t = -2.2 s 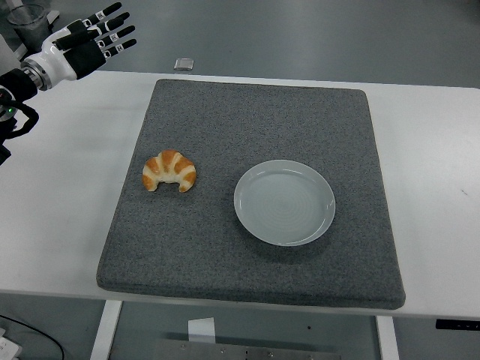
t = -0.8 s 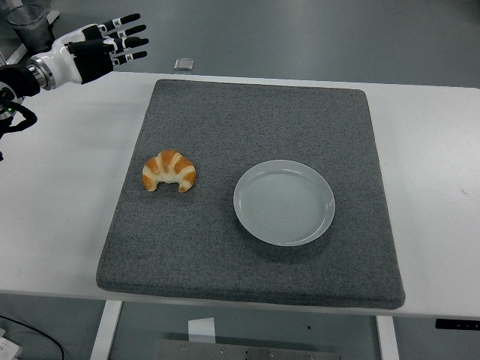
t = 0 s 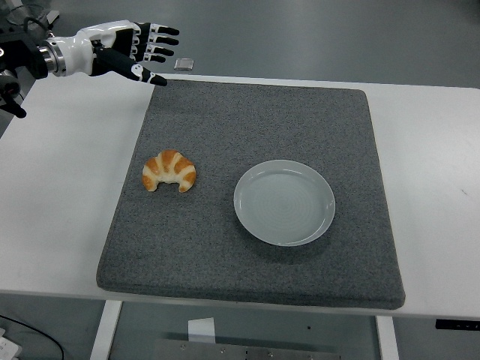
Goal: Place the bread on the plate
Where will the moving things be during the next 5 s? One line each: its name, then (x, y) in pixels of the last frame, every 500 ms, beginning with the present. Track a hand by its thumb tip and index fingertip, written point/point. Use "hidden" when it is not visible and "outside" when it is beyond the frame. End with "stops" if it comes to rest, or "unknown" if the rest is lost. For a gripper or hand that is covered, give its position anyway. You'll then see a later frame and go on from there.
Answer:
croissant: (169, 169) (169, 169) (169, 169) (169, 169) (169, 169) (170, 172) (169, 170) (169, 169) (169, 168) (171, 166) (173, 160)
black and white robot hand: (165, 83)/(178, 32) (177, 136)/(209, 87) (167, 164)/(210, 122) (158, 174)/(203, 134) (155, 176)/(196, 135) (166, 187)/(205, 146) (166, 188)/(206, 147) (169, 188)/(207, 147) (171, 187)/(205, 153) (174, 185)/(201, 162) (178, 176)/(200, 164)

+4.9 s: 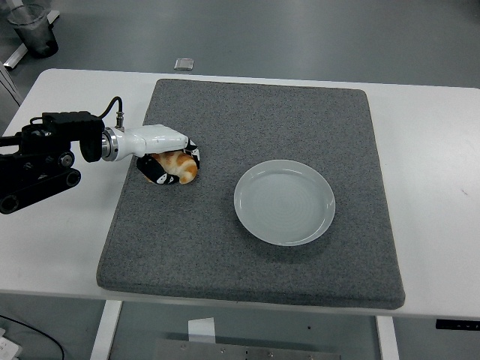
croissant: (173, 163) (177, 152) (190, 115) (205, 98) (233, 102) (262, 118) (282, 143) (284, 176) (284, 194) stops
black and white robot hand: (178, 179)/(199, 166) (181, 166)/(204, 155) (195, 130)/(219, 118) (210, 113)/(236, 102) (237, 118)/(264, 108) (265, 134)/(293, 126) (284, 158)/(311, 150) (287, 190)/(312, 183) (285, 209)/(312, 200) (284, 212)/(323, 193) (283, 196)/(333, 152)

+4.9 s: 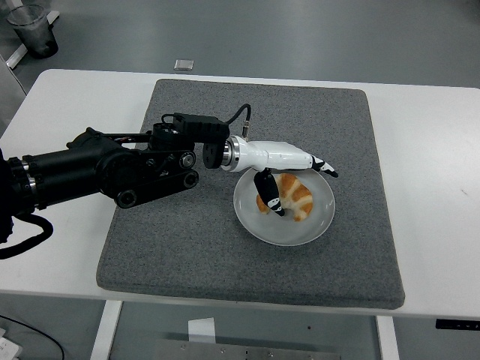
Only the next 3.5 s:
black and white robot hand: (283, 214)/(337, 176) (284, 141)/(323, 80) (237, 75)/(255, 23) (183, 19)/(181, 3) (153, 2)/(132, 0) (133, 0)/(111, 0) (123, 8)/(104, 0) (131, 31)/(118, 8)

